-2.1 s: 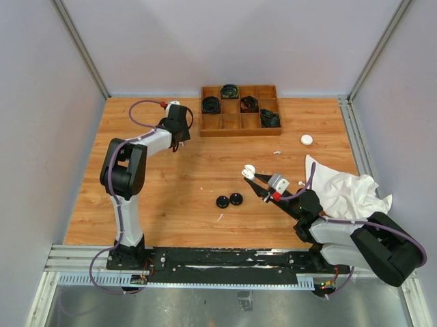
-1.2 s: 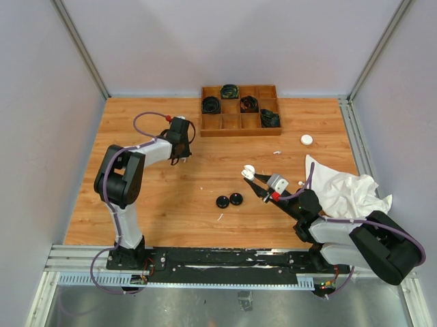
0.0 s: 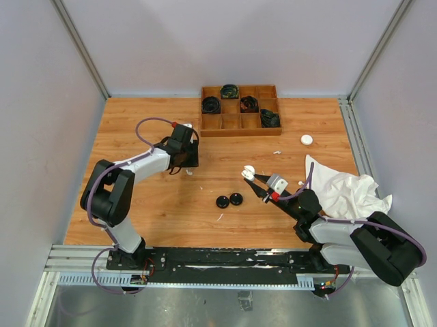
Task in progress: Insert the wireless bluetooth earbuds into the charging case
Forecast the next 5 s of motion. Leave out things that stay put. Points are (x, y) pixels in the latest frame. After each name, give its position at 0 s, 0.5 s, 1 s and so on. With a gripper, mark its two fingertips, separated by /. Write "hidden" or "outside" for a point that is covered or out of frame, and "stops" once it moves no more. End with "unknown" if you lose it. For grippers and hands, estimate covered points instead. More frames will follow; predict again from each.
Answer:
white earbud: (189, 172) (189, 172) hidden (192, 177) (192, 177) (192, 177) (192, 178) (196, 177) (202, 173) (216, 164) (223, 162)
white round charging case: (249, 172) (249, 172) (249, 172) (249, 173) (248, 173) (248, 173) (248, 173) (247, 174) (246, 175) (240, 170) (237, 168)
robot's left gripper: (186, 163)/(197, 163) (187, 168)/(198, 168) (186, 175)/(197, 174) (187, 180)/(197, 180) (187, 168)/(196, 168) (187, 173)/(194, 173) (189, 173)/(194, 174) (190, 175)/(194, 175) (198, 169)/(202, 169) (213, 157)/(216, 157) (216, 155)/(219, 156)
robot's right gripper: (245, 177)/(248, 172) (245, 177)/(248, 173) (245, 177)/(248, 173) (245, 177)/(248, 173) (245, 178)/(248, 173) (244, 178)/(248, 173) (244, 178)/(248, 173) (244, 179)/(247, 174) (242, 180)/(246, 175) (235, 176)/(239, 171) (231, 172)/(235, 167)

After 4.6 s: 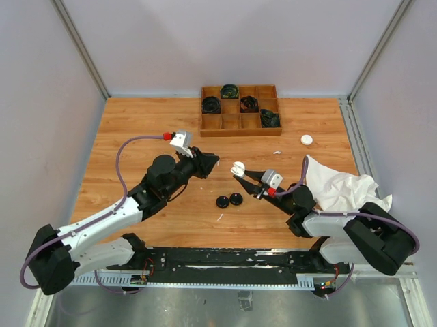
white earbud: (218, 163) (225, 162) (231, 161) (236, 163) (238, 163) (238, 164) hidden hidden hidden hidden hidden
robot's left gripper: (215, 155)/(218, 156) (218, 156)/(221, 157) (228, 158)/(231, 160) (233, 159)/(236, 161) (234, 160)/(237, 162) (234, 161)/(238, 164) (235, 163)/(243, 169) (236, 164)/(245, 174) (235, 168)/(243, 177) (240, 170)/(247, 179) (232, 162)/(241, 172)

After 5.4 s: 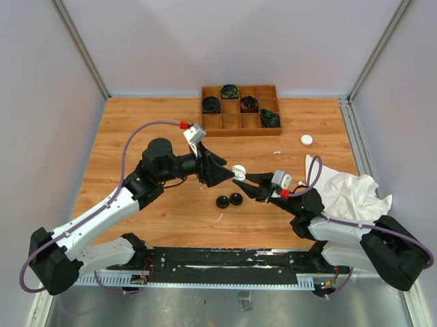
white round charging case: (238, 172) (236, 174) (239, 176) (250, 182) (250, 189) (246, 193) stops
robot's left gripper: (226, 163)/(234, 173) (233, 170)/(238, 180) (231, 166)/(236, 175) (204, 170)/(220, 175) (190, 175)/(208, 178) (188, 174)/(206, 177) (183, 171)/(203, 173) (177, 171)/(198, 171) stops
robot's right gripper: (233, 178)/(236, 173) (231, 180)/(233, 175) (234, 179)/(237, 174) (249, 182)/(253, 180) (246, 192)/(250, 191) (243, 200)/(249, 199) (251, 198)/(264, 194) (286, 159)/(304, 158) (301, 136)/(317, 137) (300, 139)/(313, 139) (301, 142)/(312, 142)

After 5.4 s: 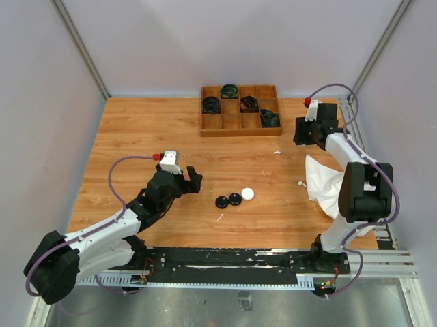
white round charging case: (301, 141) hidden (240, 173) hidden hidden hidden hidden (216, 168) (216, 163) stops
robot's left gripper: (181, 173)/(201, 175) (188, 172)/(207, 176) (207, 170)/(221, 177) (221, 183)/(227, 187) (225, 186)/(227, 188) (220, 183)/(223, 184) (215, 176)/(218, 177) (215, 170)/(217, 172) (216, 166)/(217, 167) stops
robot's right gripper: (294, 140)/(305, 139) (259, 157)/(268, 150) (236, 179)/(238, 166) (227, 192)/(224, 178) (225, 193)/(221, 179) (229, 191)/(225, 169) (231, 181)/(241, 153) (229, 169)/(248, 156) (223, 161)/(233, 154) (220, 164)/(223, 160) (220, 164)/(222, 161)

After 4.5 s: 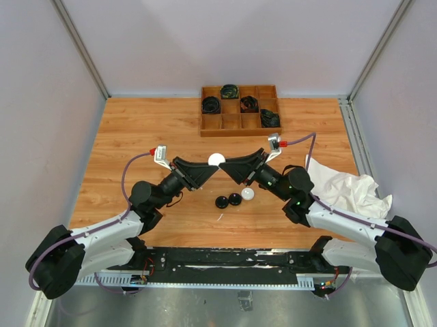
white round charging case: (216, 161) (216, 162) (222, 166) (228, 171) (229, 176) (227, 178) (225, 179) (224, 181) (219, 181) (219, 187) (223, 191)
robot's left gripper: (216, 164)/(217, 165) (216, 165)/(217, 167) (209, 165)/(217, 175) (211, 171)/(223, 187) (216, 172)/(228, 187) (219, 168)/(230, 182) (225, 169)/(231, 177) (225, 171)/(228, 175) (217, 170)/(222, 174) (227, 184)/(229, 189) (235, 197)/(236, 202)
robot's right gripper: (220, 164)/(223, 161) (220, 164)/(222, 162) (227, 165)/(229, 164) (233, 172)/(236, 171) (232, 173)/(235, 173) (230, 176)/(233, 177) (227, 177)/(230, 178) (226, 173)/(239, 177) (232, 170)/(252, 158) (237, 191)/(244, 163) (236, 201)/(234, 181)

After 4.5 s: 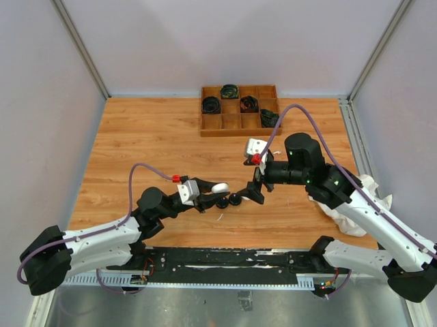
white round charging case: (220, 188) (224, 192) (228, 195) (229, 196) (231, 196) (231, 196) (231, 198) (230, 201) (222, 195) (213, 188) (211, 186)
robot's left gripper: (228, 185)/(230, 191) (236, 197)/(236, 203) (238, 198)/(238, 204) (237, 196)/(238, 201) (233, 192)/(235, 201) (235, 195)/(236, 200) (235, 197)/(235, 203) (232, 203)/(232, 209) (223, 196)/(224, 202) (213, 187)/(216, 193) (212, 187)/(215, 192)
robot's right gripper: (237, 192)/(243, 164) (236, 201)/(233, 182) (232, 201)/(230, 190) (231, 198)/(230, 192) (234, 198)/(233, 192) (234, 199)/(234, 193) (236, 198)/(235, 183) (235, 191)/(236, 175) (240, 178)/(253, 157) (270, 161)/(291, 155) (286, 170)/(303, 168)

